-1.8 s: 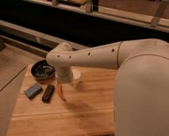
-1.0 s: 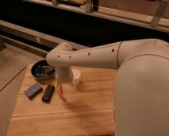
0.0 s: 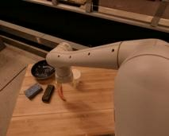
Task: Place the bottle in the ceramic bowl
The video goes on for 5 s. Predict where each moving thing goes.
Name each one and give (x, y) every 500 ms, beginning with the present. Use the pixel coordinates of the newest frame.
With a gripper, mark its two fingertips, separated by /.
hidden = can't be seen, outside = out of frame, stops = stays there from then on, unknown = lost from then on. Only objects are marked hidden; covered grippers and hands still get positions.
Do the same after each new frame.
robot's right gripper: (59, 90)/(75, 89) (59, 90)/(75, 88) (62, 81)/(78, 81) (66, 72)/(82, 70) (70, 65)/(85, 64) (67, 64)/(81, 63) (60, 64)/(75, 62) (64, 65)/(78, 63) (66, 63)/(80, 61) (61, 61)/(75, 59) (59, 65)/(73, 62)

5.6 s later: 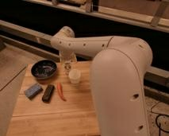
small clear bottle: (67, 68) (67, 68) (67, 68) (67, 68) (67, 68) (68, 68) (69, 67) (64, 60) (53, 55) (41, 51) (38, 53)
robot's right gripper: (62, 65)/(76, 63) (64, 64)/(78, 61) (62, 64)/(76, 61) (61, 64)/(75, 61) (63, 65)/(76, 62) (67, 64)/(71, 63) (69, 63)/(70, 63) (68, 52)/(69, 52) (58, 45)/(59, 45) (40, 45)/(41, 44) (39, 51)/(40, 50)

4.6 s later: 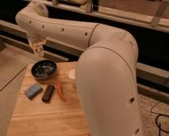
small clear bottle: (39, 50) (38, 54) (37, 57) (37, 61) (37, 63) (40, 65) (46, 66) (49, 64) (46, 65) (45, 65) (44, 67)
robot's right gripper: (39, 46)/(40, 46) (40, 51)/(41, 50) (41, 53)/(42, 53) (36, 57)/(37, 56) (37, 58)/(38, 58) (39, 60)/(40, 59) (48, 63)/(49, 63) (48, 60)/(49, 60) (46, 62)/(47, 61) (41, 63)/(49, 59) (37, 66)/(49, 60)

